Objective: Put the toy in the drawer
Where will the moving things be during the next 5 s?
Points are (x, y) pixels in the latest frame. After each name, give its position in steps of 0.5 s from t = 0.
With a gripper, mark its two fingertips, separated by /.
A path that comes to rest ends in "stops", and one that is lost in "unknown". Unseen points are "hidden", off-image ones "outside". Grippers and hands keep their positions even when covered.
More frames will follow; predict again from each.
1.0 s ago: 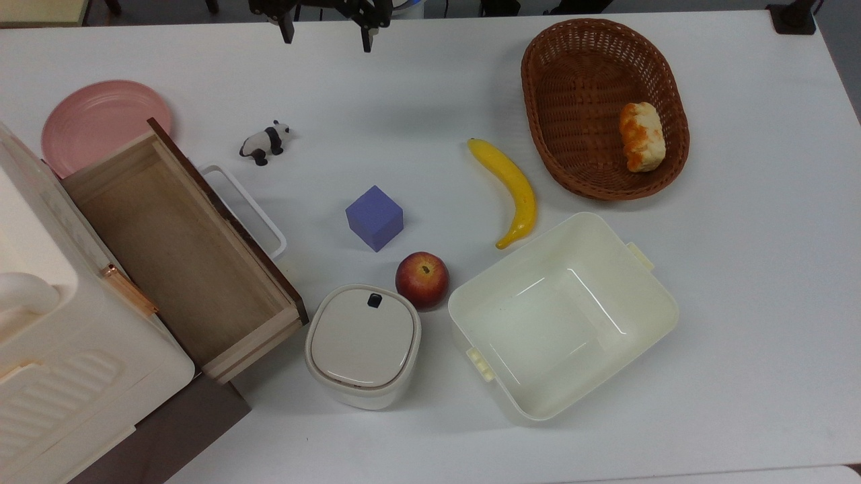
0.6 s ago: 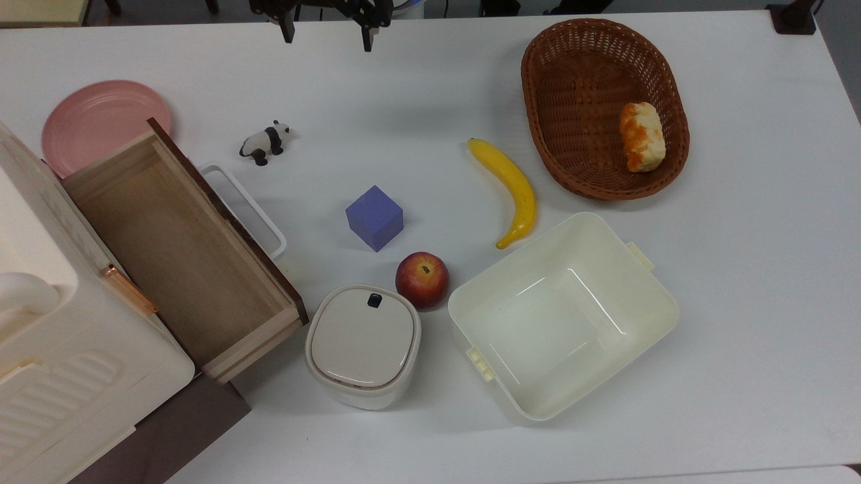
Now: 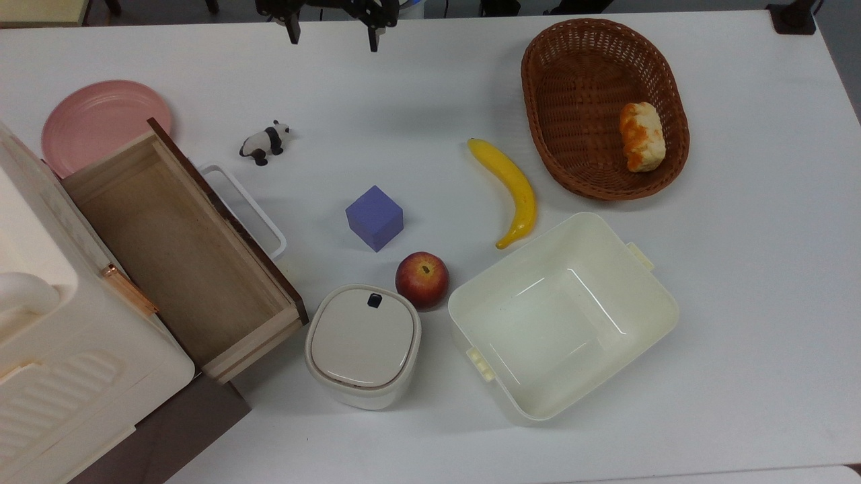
toy panda: (265, 142) (265, 142) (265, 142) (265, 142) (265, 142) (265, 142) (265, 142) (263, 143) (257, 149) (265, 162) (280, 174)
gripper: (298, 38)/(370, 45) (302, 40)/(371, 47) (266, 48)/(316, 83) (249, 77)/(295, 111) (243, 108)/(286, 141) (247, 122)/(288, 156) (245, 134)/(275, 157) (248, 141)/(267, 156) (246, 143)/(265, 158) (250, 162)/(271, 177) (270, 172)/(292, 186)

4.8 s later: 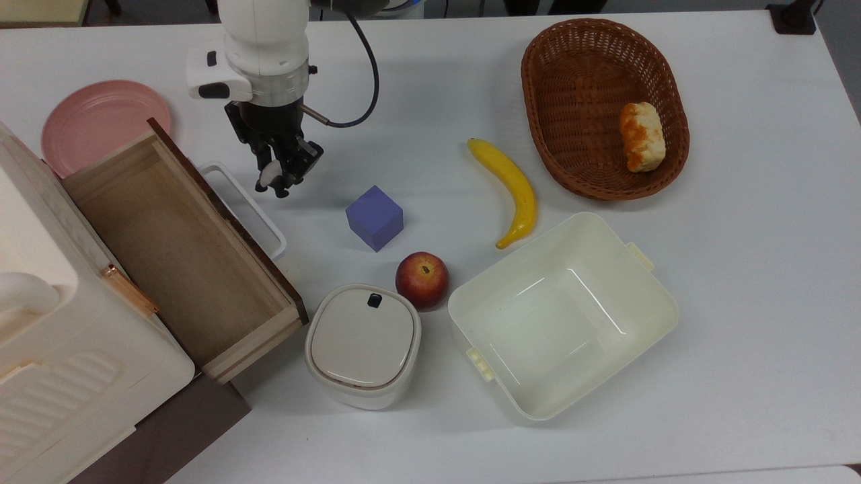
toy panda: (282, 171) (277, 177) (265, 173) (203, 157) (146, 156) (138, 169) (142, 180) stops
gripper: (267, 169)/(288, 183) (262, 173)/(284, 187) (255, 171)/(277, 185) (190, 155)/(209, 169) (122, 152)/(139, 166) (126, 176)/(139, 188) (124, 176)/(138, 189) (106, 158)/(141, 191) (237, 110)/(293, 133) (324, 84)/(394, 104) (316, 62)/(390, 70)

